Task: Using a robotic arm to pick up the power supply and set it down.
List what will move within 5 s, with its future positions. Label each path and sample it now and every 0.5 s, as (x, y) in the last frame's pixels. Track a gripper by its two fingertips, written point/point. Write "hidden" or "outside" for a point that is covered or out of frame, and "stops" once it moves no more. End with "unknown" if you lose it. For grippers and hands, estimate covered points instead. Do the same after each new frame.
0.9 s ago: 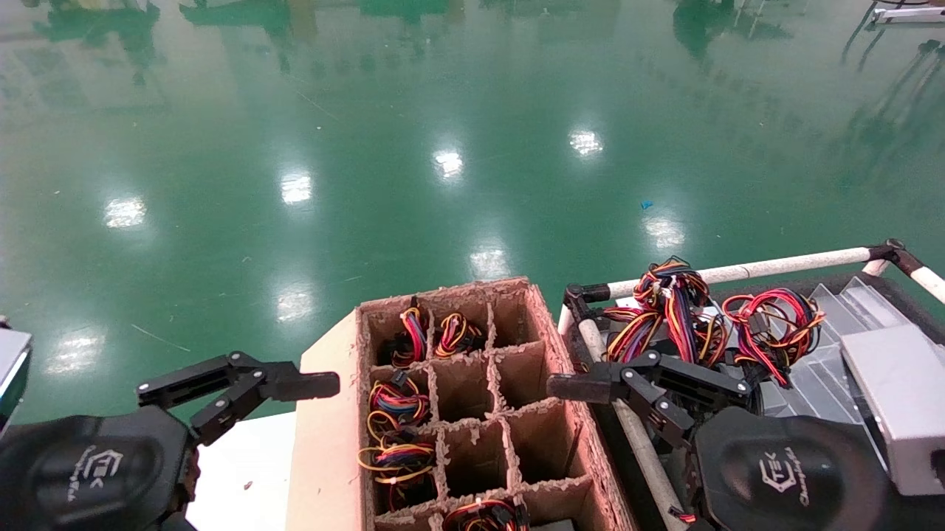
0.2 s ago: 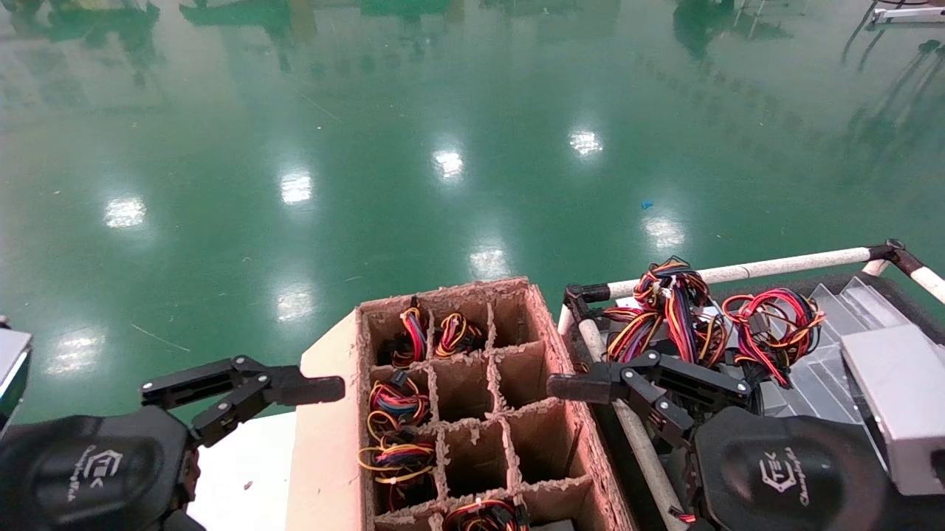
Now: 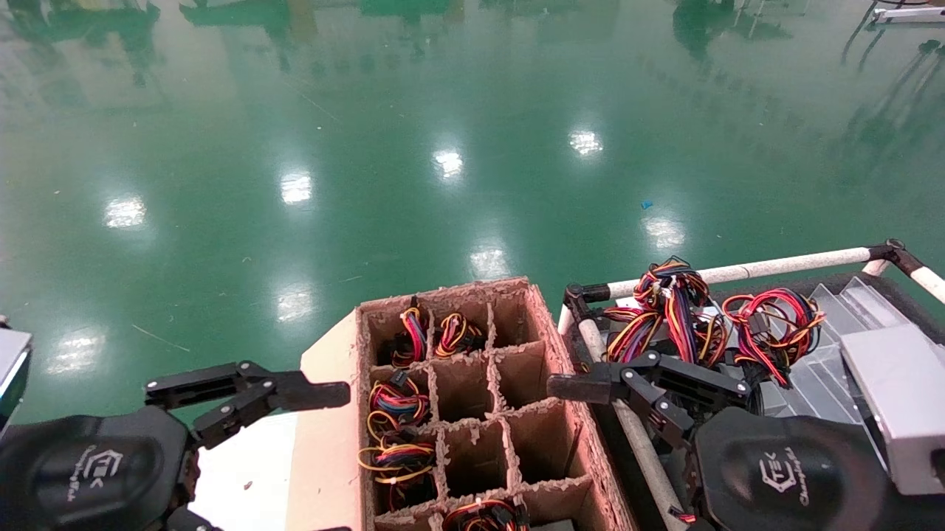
grey power supply with coloured cables: (540, 530) (540, 530) (540, 530) (540, 530) (540, 530) (540, 530) (555, 513) (641, 357) (753, 367) (865, 377) (866, 401)
robot's left gripper: outside/(344, 389) (358, 500)/(358, 413) (365, 466)/(365, 440) (366, 457)/(366, 448) (365, 471)/(365, 435) (355, 509)/(355, 406) outside/(341, 387) outside/(337, 382) stops
robot's right gripper: outside/(565, 425) outside/(593, 469) outside/(597, 518) outside outside outside (604, 515)/(603, 504) (728, 294)/(729, 283) outside outside outside

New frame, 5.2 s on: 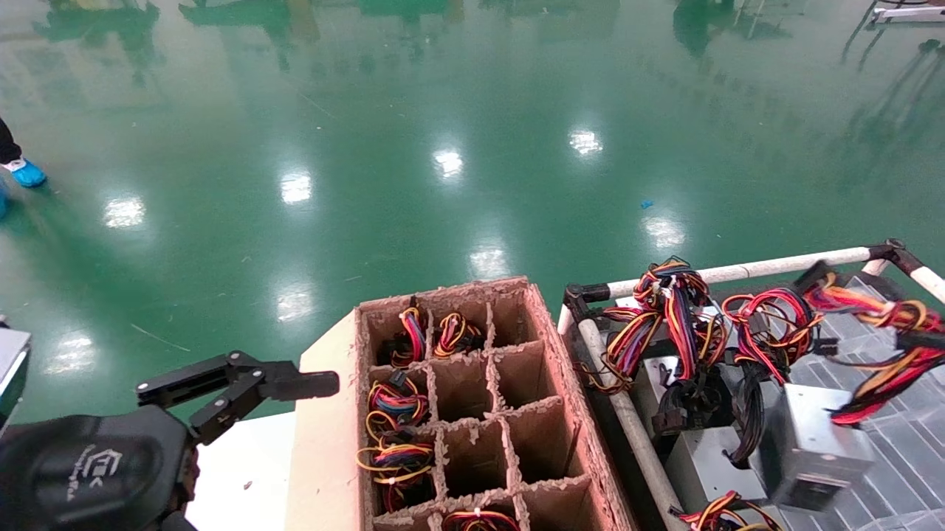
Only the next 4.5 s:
grey power supply with coloured cables: (837, 414) (800, 429) (814, 445) (820, 451) (827, 456) (854, 468) (819, 450) (808, 462) (798, 472) (793, 478)
robot's right gripper: (926, 344)/(929, 337) (877, 390)/(878, 382) (918, 424)/(919, 416) outside outside outside (910, 435)/(911, 427) (905, 441)/(907, 424) (876, 418)/(885, 373) (799, 413)/(809, 340)

